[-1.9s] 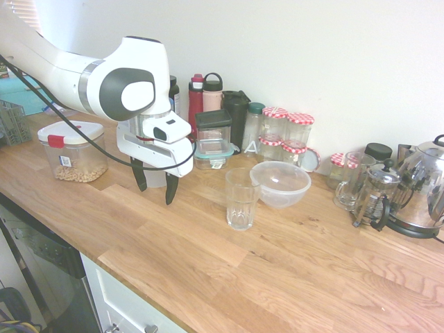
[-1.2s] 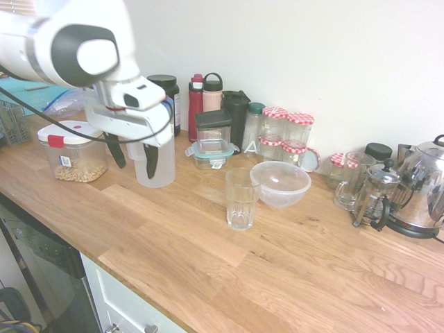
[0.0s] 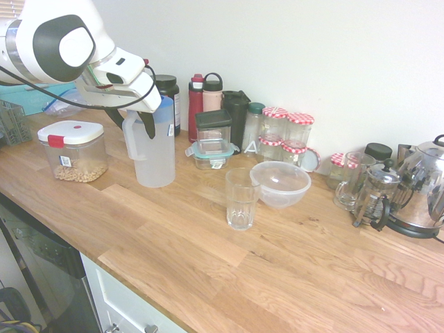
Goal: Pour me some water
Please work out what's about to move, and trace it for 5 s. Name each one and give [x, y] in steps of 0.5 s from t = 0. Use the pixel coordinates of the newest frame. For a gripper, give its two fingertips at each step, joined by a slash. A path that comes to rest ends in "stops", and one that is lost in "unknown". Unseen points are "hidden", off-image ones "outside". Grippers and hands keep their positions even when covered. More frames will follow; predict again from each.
translucent pitcher with blue lid: [152, 142] [154, 140] [157, 139] [151, 139] [130, 149] [147, 186] [192, 221] [223, 216] [254, 211] [279, 208] [282, 212]
robot gripper with black fingers: [127, 133]/[152, 138] [131, 131]/[149, 137] [135, 130]/[146, 135] [128, 128]/[141, 132] [105, 131]/[125, 135] [130, 164]/[154, 170] [191, 203]/[211, 205] [223, 188]/[241, 186] [254, 173]/[270, 167] [279, 163]/[293, 152] [281, 167]/[293, 155]

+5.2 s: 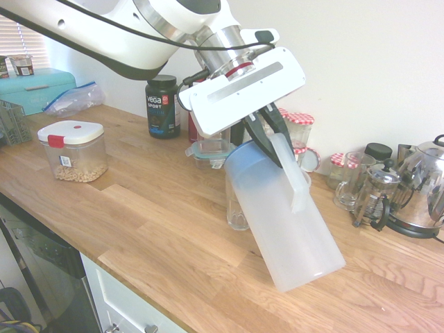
translucent pitcher with blue lid: [283, 213] [274, 214] [244, 209] [202, 199] [160, 182] [144, 129] [140, 118] [139, 131] [137, 137] [135, 140] [133, 143]
robot gripper with black fingers: [282, 168]/[294, 155] [279, 170]/[293, 165] [261, 165]/[281, 171] [204, 168]/[224, 177] [142, 169]/[158, 175] [122, 122]/[133, 125] [117, 113]/[126, 115] [121, 124]/[129, 125] [118, 131]/[126, 132] [111, 136]/[121, 136] [105, 140]/[115, 140]

